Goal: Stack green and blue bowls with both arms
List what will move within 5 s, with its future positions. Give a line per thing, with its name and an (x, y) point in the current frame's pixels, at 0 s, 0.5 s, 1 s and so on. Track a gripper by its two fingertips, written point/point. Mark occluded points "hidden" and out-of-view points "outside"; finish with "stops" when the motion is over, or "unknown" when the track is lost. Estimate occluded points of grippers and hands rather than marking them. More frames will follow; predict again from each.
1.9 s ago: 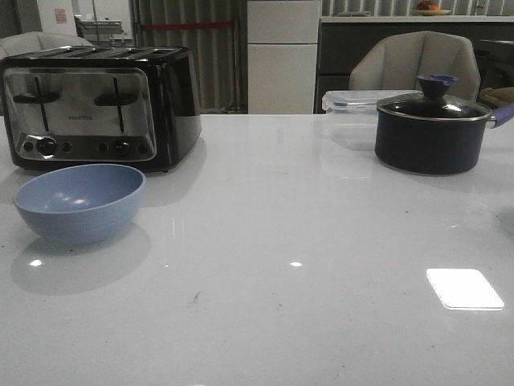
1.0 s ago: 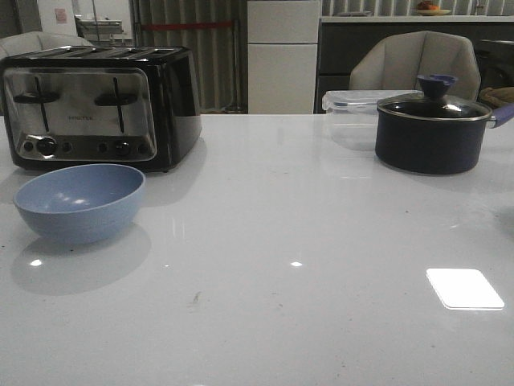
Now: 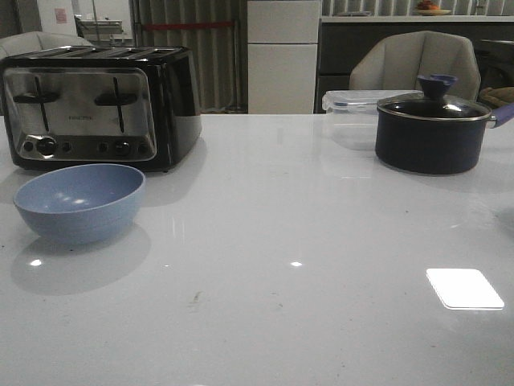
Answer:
green bowl: hidden hidden hidden hidden hidden hidden hidden hidden hidden (299, 211) (287, 221)
robot's right gripper: outside outside outside outside outside outside outside outside (504, 132)/outside (330, 210)/(345, 207) (315, 226)/(332, 223)

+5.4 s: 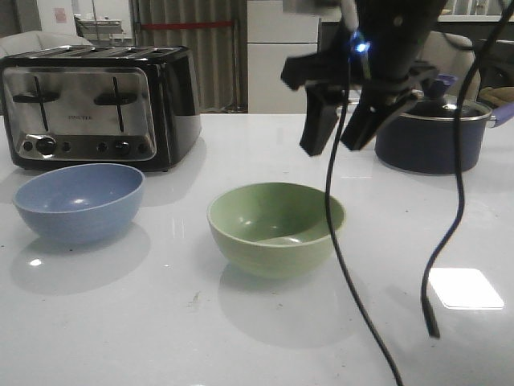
blue bowl: (80, 204) (80, 204) (80, 204) (80, 204) (80, 204) (80, 204) (83, 203) (80, 202) (144, 107) (229, 81) (277, 167)
robot's left gripper: outside outside outside outside outside (10, 197)/(58, 201) (30, 220)/(55, 222) (37, 210)/(50, 210) (42, 76)/(54, 76) (196, 83)/(206, 83) (240, 173)/(250, 175)
robot's right gripper: (308, 166)/(343, 160) (409, 85)/(448, 75) outside outside stops

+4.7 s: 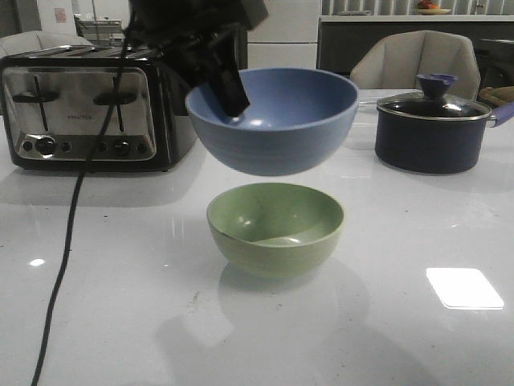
blue bowl: (272, 121) (279, 195) (275, 204) stops
robot's left gripper: (228, 125)/(238, 126) (241, 190)/(251, 192) (235, 186)/(260, 192) (230, 174)/(266, 182) (194, 51)/(235, 52) outside/(26, 6) outside outside outside outside outside

